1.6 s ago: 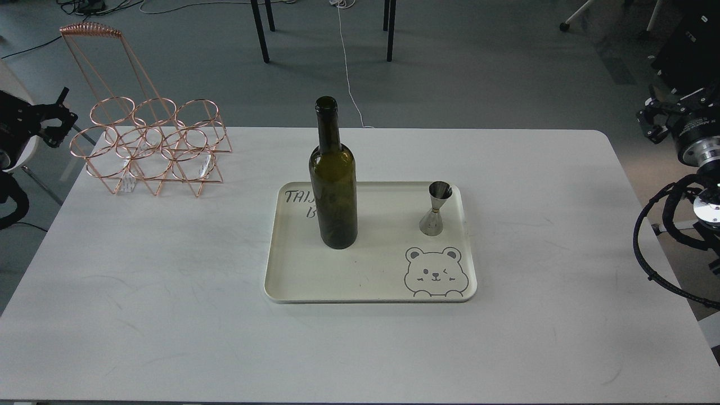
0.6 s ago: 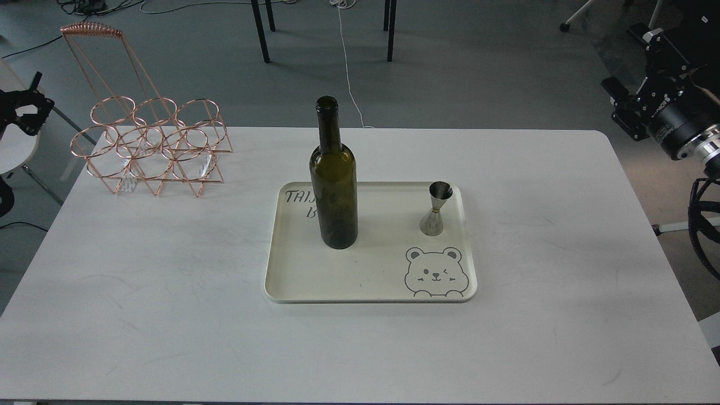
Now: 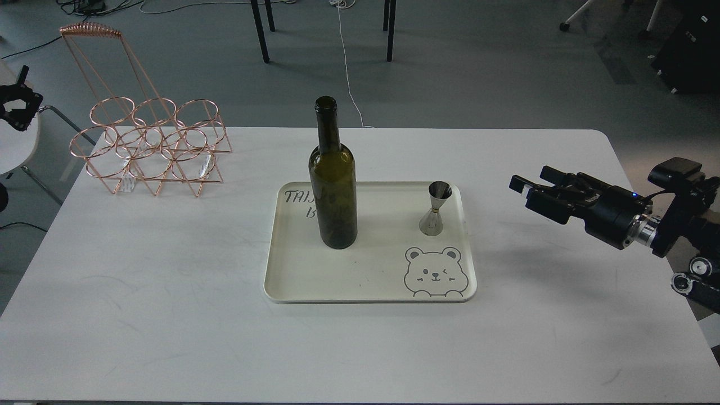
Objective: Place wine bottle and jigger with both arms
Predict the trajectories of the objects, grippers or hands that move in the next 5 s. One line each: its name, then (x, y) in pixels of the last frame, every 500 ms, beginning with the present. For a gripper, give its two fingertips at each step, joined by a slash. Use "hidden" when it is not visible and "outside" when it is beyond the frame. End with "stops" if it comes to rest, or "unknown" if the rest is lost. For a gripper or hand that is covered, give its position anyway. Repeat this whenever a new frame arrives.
steel jigger: (435, 208) (435, 208) (435, 208) (436, 206) (458, 193) (549, 183) (569, 213) (571, 220) stops
robot's left gripper: outside/(20, 66) outside/(16, 69) outside/(4, 70) outside outside outside outside outside outside outside/(27, 56) (199, 104)/(172, 125)
robot's right gripper: (512, 183)/(539, 175) (448, 222)/(470, 206) (423, 215)/(440, 201) (425, 211)/(431, 206) (446, 187)/(449, 185) (549, 181)/(552, 180) (559, 211)/(567, 208) (558, 222)/(581, 215) (618, 236)/(654, 235) outside outside/(716, 10)

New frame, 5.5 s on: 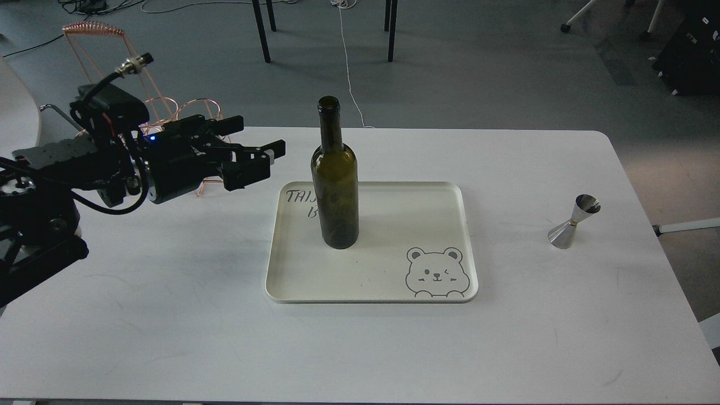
dark green wine bottle: (333, 181) (333, 181) (333, 181) (326, 169) (271, 96) (163, 56) (143, 70) (153, 78) (168, 104) (173, 119) (173, 124)
robot's left gripper: (288, 143)/(251, 123) (329, 138)/(292, 116) (348, 126)/(323, 113) (336, 110)/(332, 108) (261, 6)/(257, 4) outside outside outside (158, 27)/(149, 25) (168, 51)/(140, 47) outside
robot's right gripper: outside/(718, 10) outside outside outside outside outside outside outside outside outside outside

